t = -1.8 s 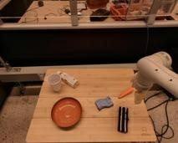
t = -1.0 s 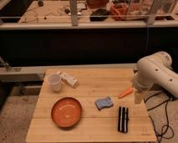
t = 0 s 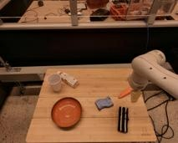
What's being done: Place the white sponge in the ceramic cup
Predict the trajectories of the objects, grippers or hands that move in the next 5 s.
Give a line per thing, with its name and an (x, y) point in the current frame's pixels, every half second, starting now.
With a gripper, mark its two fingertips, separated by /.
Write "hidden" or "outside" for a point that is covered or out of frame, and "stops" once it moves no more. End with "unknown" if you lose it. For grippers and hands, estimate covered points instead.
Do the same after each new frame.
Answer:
robot's right gripper: (132, 102)/(126, 83) (129, 101)/(121, 83) (123, 102)/(115, 84) (120, 103)/(111, 86) (117, 104)/(108, 88) (116, 105)/(107, 90) (115, 106)/(105, 91) (114, 107)/(104, 92) (113, 108)/(103, 94) (112, 109)/(102, 95) (112, 110)/(101, 96)

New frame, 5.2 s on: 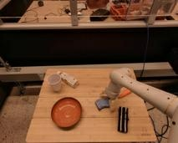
blue sponge: (104, 103) (104, 103) (104, 103) (105, 103) (106, 102) (107, 100) (104, 95) (99, 91) (94, 89) (89, 86) (84, 83)
robot's right gripper: (111, 110)/(102, 96) (110, 109)/(102, 99) (107, 105)/(105, 102) (107, 103)/(107, 102) (109, 102)/(108, 101) (110, 100)/(109, 99) (107, 95)/(106, 94) (103, 92)/(102, 91) (98, 89)/(97, 88) (92, 85)/(91, 84) (88, 82)/(87, 81)

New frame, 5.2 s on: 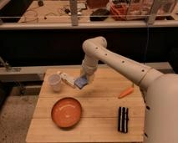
blue sponge: (82, 82) (77, 78) (72, 75) (69, 74) (67, 73) (64, 72) (63, 71) (61, 71) (60, 70) (60, 70) (58, 70)
robot's right gripper: (86, 81)/(85, 80) (81, 78)/(80, 77) (76, 74)/(75, 73) (74, 73)/(73, 72) (71, 72)/(70, 71) (69, 71)/(68, 71) (68, 71)/(66, 70) (66, 70)/(65, 69) (65, 69)/(64, 69) (64, 69)/(63, 68) (63, 69)/(62, 69)

